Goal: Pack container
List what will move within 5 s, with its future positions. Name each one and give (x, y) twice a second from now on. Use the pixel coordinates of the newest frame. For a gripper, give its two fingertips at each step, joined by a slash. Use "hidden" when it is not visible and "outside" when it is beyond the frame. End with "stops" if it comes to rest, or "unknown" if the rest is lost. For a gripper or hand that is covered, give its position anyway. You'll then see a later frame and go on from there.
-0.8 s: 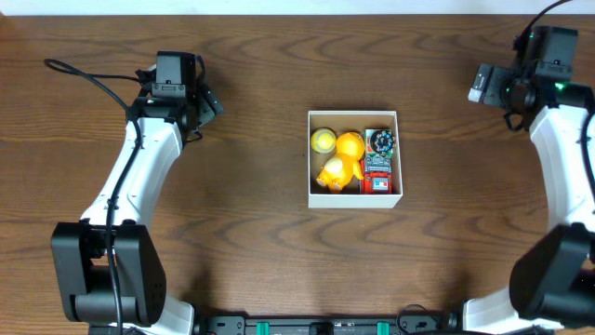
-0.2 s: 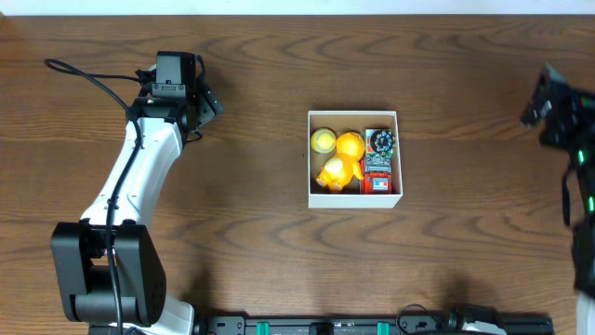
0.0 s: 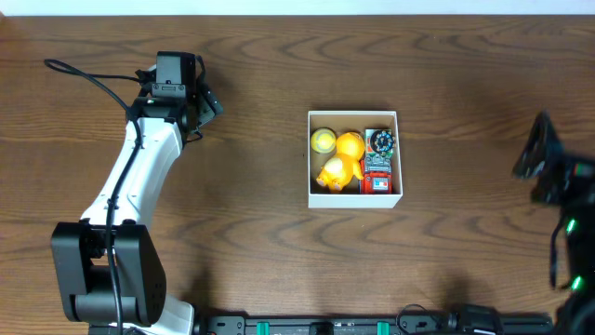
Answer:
robot's left gripper: (166, 126)/(204, 102) (166, 126)/(204, 102) (166, 126)/(204, 102) (166, 126)/(204, 102) (166, 126)/(204, 102) (166, 126)/(204, 102) (166, 126)/(204, 102) (166, 122)/(203, 98) (156, 114)/(200, 97) (107, 138)/(163, 116) (106, 175)/(160, 155)
robot's right gripper: (540, 115)/outside (488, 168)/(551, 177) (451, 177)/(509, 178) (441, 184)/(494, 184) stops

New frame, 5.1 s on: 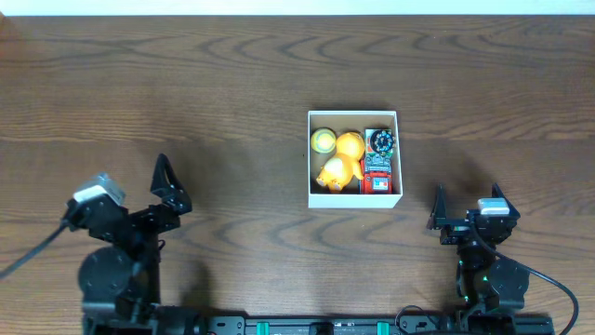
robot's left gripper: (112, 176)/(164, 157) (135, 184)/(180, 169) (138, 188)/(184, 175) (146, 190)/(193, 180) (153, 193)/(200, 185) stops

